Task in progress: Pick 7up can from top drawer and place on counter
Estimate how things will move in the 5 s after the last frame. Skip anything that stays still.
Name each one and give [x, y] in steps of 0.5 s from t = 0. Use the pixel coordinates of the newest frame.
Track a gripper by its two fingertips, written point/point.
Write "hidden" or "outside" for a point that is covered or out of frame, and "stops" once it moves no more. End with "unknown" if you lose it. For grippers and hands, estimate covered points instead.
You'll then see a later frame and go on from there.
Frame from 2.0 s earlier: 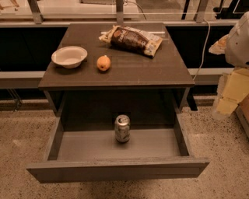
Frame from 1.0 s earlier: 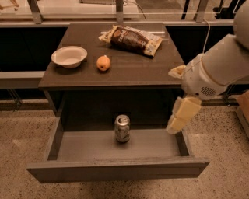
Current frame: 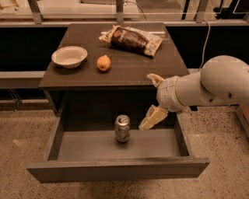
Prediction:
silver 7up can: [122, 129] [122, 129] [122, 129] [122, 129] [122, 129] [122, 129] [122, 129] [122, 127] [123, 126] [121, 107] [117, 79]
gripper with yellow fingers: [140, 128]/[148, 75] [139, 131]/[147, 78] [138, 138]/[149, 87] [134, 140]/[146, 92] [131, 142]/[143, 96] [126, 144]/[139, 100] [119, 147]/[132, 107] [115, 134]/[125, 111] [115, 128]/[123, 112] [113, 110]/[120, 91] [109, 85]/[114, 61]

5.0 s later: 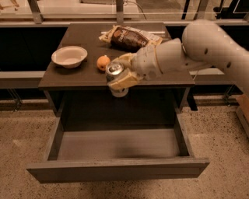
silver 7up can: [117, 79] [108, 60] [99, 48] [96, 37] [96, 32] [97, 34] [100, 33] [100, 35] [101, 38] [100, 39] [100, 40]
gripper with yellow fingers: [109, 85]/[114, 61] [99, 65]/[103, 41] [91, 51]/[95, 30] [86, 39]/[94, 19] [86, 33]/[95, 14] [87, 34]/[96, 16] [90, 33]/[100, 16] [90, 34]/[99, 19] [91, 37]/[101, 24] [90, 38]/[100, 24] [89, 38]/[101, 24]

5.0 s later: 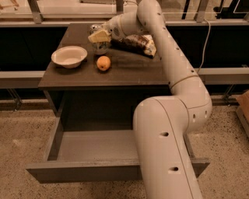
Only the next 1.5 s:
gripper with yellow fingers: [89, 38]/[101, 24] [87, 39]/[103, 21] [86, 39]/[105, 17] [84, 40]/[107, 14]

